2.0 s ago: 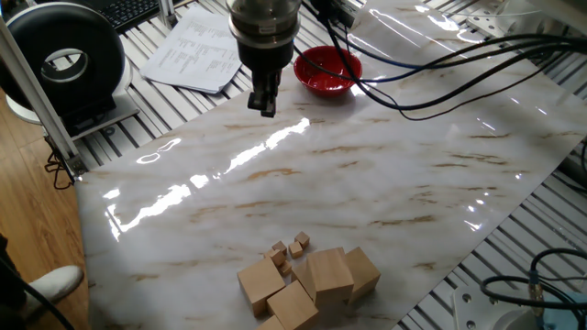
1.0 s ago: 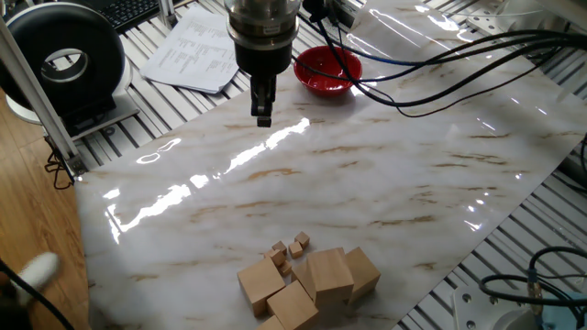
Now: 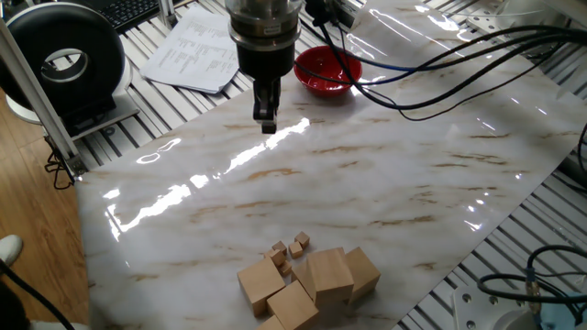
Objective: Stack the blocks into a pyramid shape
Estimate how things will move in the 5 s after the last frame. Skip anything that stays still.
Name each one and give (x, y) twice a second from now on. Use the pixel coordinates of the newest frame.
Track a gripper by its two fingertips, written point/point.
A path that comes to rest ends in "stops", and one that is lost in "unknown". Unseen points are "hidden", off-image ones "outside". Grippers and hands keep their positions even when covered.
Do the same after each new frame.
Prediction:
gripper: (269, 132)/(269, 132) (271, 131)/(271, 130) (270, 145)/(270, 145) (278, 171)/(278, 170) (288, 192)/(288, 192) (296, 199)/(296, 199) (293, 208)/(293, 207) (310, 226)/(310, 226) (317, 240)/(315, 224) (324, 241)/(312, 209) (317, 255)/(303, 219)

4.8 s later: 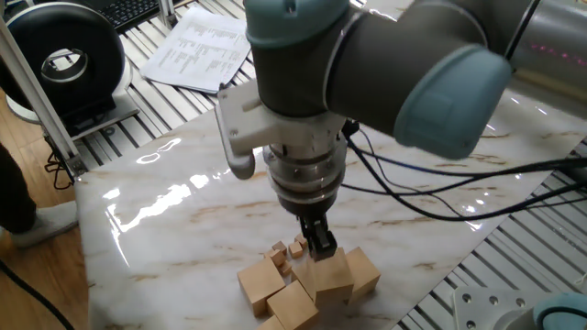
gripper: (318, 251)/(306, 217) (317, 260)/(299, 216) (319, 263)/(299, 218) (317, 264)/(297, 219) (319, 257)/(303, 219) (314, 232)/(314, 232) (304, 224)/(303, 224) (291, 232)/(291, 231) (291, 235)/(291, 234) (293, 236)/(293, 235) (302, 242)/(302, 241)

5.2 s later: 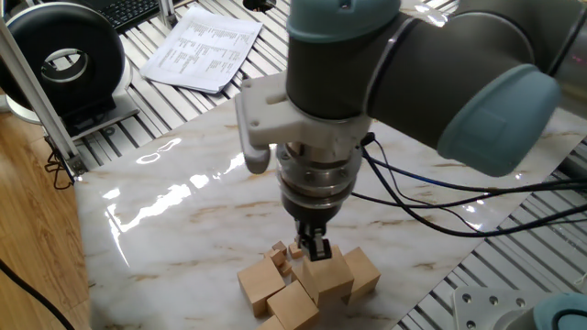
gripper: (306, 243)/(306, 242) (312, 254)/(312, 253) (318, 261)/(318, 259) (317, 270)/(312, 252) (320, 268)/(305, 234) (336, 260)/(311, 215) (345, 251)/(314, 205) (341, 257)/(311, 209) (338, 264)/(312, 215) (337, 281)/(313, 230) (338, 289)/(315, 238)

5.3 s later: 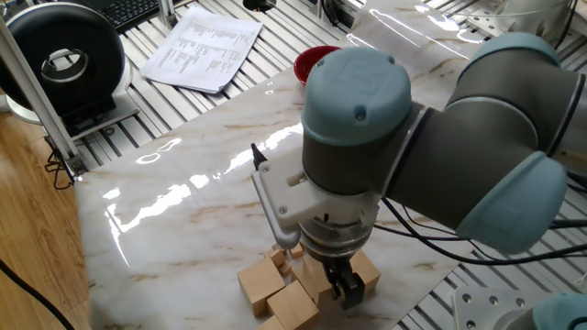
large wooden cube: (328, 274) (328, 274) (328, 274) (328, 270) (330, 266) (331, 254) (332, 231) (334, 208) (328, 199) (320, 210) (306, 208)
gripper: (340, 291)/(315, 240) (340, 291)/(316, 240) (339, 291)/(315, 243) (331, 284)/(318, 253) (333, 280)/(324, 257) (333, 260)/(329, 248) (338, 233)/(336, 225) (336, 211)/(335, 207) (329, 201)/(329, 201) (321, 208)/(321, 208) (307, 209)/(307, 209)

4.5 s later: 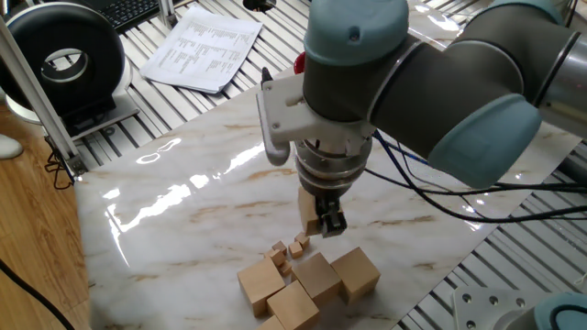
large wooden cube: (320, 210) (306, 208) (290, 195) (284, 188) (283, 184) (283, 174) (284, 158) (286, 152) (288, 153) (289, 155) (283, 151)
gripper: (320, 209)/(320, 209) (306, 208)/(306, 208) (291, 197)/(291, 197) (283, 189)/(283, 189) (285, 187)/(285, 186) (283, 174)/(283, 174) (283, 158)/(283, 158) (285, 151)/(285, 151) (287, 155)/(287, 155) (288, 158)/(288, 158) (282, 152)/(282, 152)

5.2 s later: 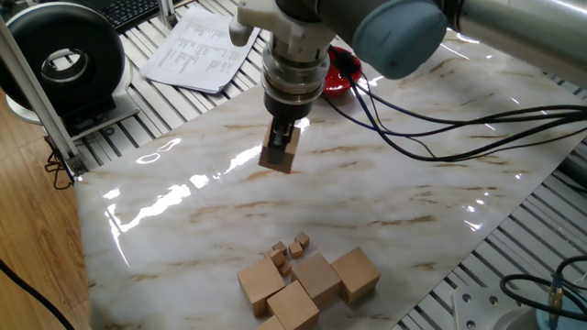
large wooden cube: (280, 148) (271, 144) (269, 142) (270, 138) (283, 109) (299, 88) (303, 78) (300, 80) (305, 86) (292, 96) (287, 100)
gripper: (278, 149)/(278, 149) (268, 143)/(268, 143) (267, 141)/(267, 141) (270, 137)/(270, 136) (283, 107)/(284, 106) (298, 87)/(298, 87) (304, 77)/(304, 77) (295, 84)/(294, 84) (302, 90)/(302, 89) (289, 98)/(289, 98) (285, 101)/(285, 100)

